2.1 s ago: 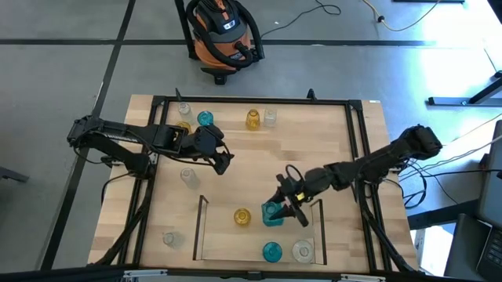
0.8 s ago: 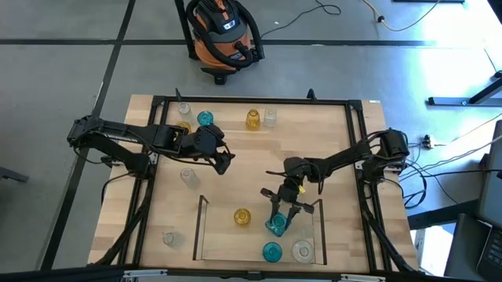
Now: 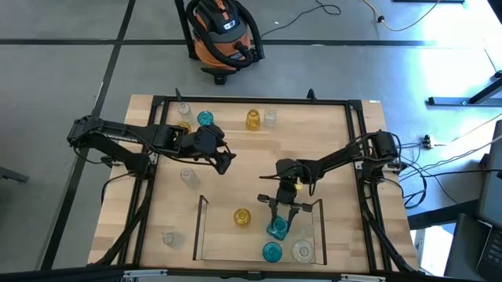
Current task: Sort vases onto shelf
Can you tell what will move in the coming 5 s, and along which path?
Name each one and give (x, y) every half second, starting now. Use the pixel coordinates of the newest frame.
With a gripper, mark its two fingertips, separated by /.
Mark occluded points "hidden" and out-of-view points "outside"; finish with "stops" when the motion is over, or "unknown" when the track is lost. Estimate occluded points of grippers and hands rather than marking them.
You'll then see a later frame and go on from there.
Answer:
square teal glass vase: (278, 228) (274, 227) (275, 228) (274, 227) (272, 227) (270, 227) (268, 226) (269, 226) (268, 226) (265, 224) (264, 223)
robot's right gripper: (283, 231)/(274, 229) (280, 230)/(272, 228) (281, 232)/(273, 230) (278, 233)/(265, 229) (275, 232)/(264, 228) (272, 231)/(260, 226) (271, 231)/(259, 226) (274, 232)/(261, 227) (272, 231)/(260, 226) (270, 231)/(258, 225) (269, 230)/(252, 221)

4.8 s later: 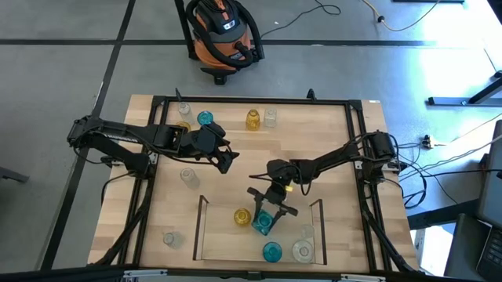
robot's right gripper: (266, 228)/(254, 222) (271, 231)/(251, 220) (276, 232)/(256, 224) (279, 233)/(260, 225) (277, 227)/(258, 219) (274, 215)/(256, 203) (261, 164)/(251, 148) (258, 174)/(253, 162) (258, 191)/(254, 178) (255, 216)/(258, 199) (265, 243)/(271, 227)

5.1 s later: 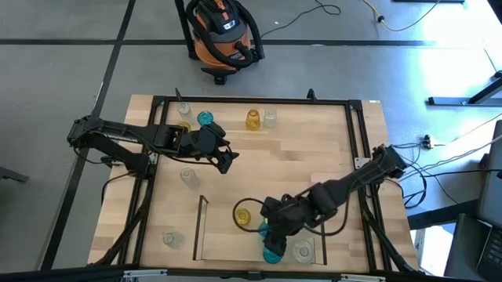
robot's right gripper: (265, 241)/(271, 225) (269, 223)/(277, 209) (271, 228)/(278, 213) (270, 229)/(276, 216) (273, 225)/(274, 224) (275, 222)/(275, 222) (275, 220)/(275, 219) (275, 224)/(275, 223) (273, 228)/(273, 226) (273, 231)/(274, 225) (275, 231)/(276, 223)

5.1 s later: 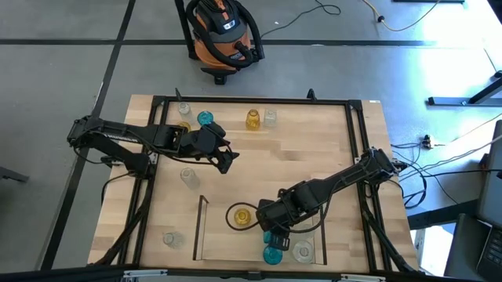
large amber glass vase: (184, 132) (184, 132) hidden hidden hidden hidden hidden hidden hidden (185, 132) (194, 134)
robot's left gripper: (231, 143)/(239, 154) (232, 143)/(240, 154) (244, 159)/(247, 171) (246, 120)/(253, 127) (241, 105)/(249, 107) (239, 101)/(249, 106) (214, 98)/(227, 106) (176, 113)/(189, 118) (171, 122)/(184, 125) (177, 128)/(184, 129) (184, 132)/(186, 132)
robot's right gripper: (275, 231)/(276, 223) (271, 211)/(273, 203) (274, 148)/(278, 140) (306, 121)/(312, 113) (296, 133)/(296, 125) (314, 94)/(313, 91) (306, 94)/(307, 93) (303, 96)/(304, 94) (298, 99)/(299, 97) stops

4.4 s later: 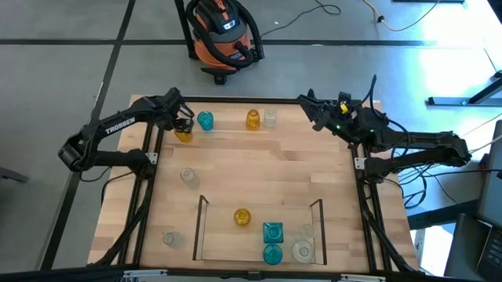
large amber glass vase: (184, 132) (192, 134) (201, 136) (220, 202) (235, 244) hidden hidden hidden hidden hidden (242, 251)
robot's left gripper: (175, 127)/(184, 129) (183, 134)/(184, 135) (195, 132)/(196, 133) (215, 194)/(216, 196) (229, 233)/(230, 236) (233, 240)/(234, 242) (243, 245)/(244, 247) (241, 246)/(241, 248) (241, 243)/(243, 249) (242, 244)/(243, 250) (243, 213)/(246, 219)
robot's right gripper: (298, 98)/(299, 96) (298, 97)/(300, 96) (295, 102)/(297, 101) (292, 108)/(293, 106) (287, 124)/(287, 121) (286, 131)/(286, 127) (286, 136)/(285, 132) (286, 140)/(285, 135) stops

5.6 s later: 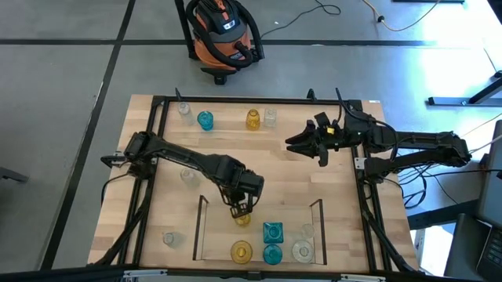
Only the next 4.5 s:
small round amber vase: (242, 217) (242, 219) (242, 223) (242, 228) stops
amber bottle vase: (253, 120) (253, 120) (253, 120) (253, 120) (253, 120) (253, 120) (253, 120) (252, 121) (252, 121) (245, 129)
robot's left gripper: (238, 197)/(238, 198) (242, 209)/(242, 209) (241, 218)/(241, 218) (246, 190)/(246, 190) (254, 111)/(254, 111) (248, 102)/(253, 108) (248, 108)/(254, 113) (246, 110)/(251, 114) (248, 115)/(249, 115) (245, 121)/(245, 121)
robot's right gripper: (287, 147)/(286, 142) (287, 147)/(286, 142) (287, 147)/(286, 142) (287, 146)/(286, 142) (288, 133)/(287, 129) (290, 116)/(291, 113) stops

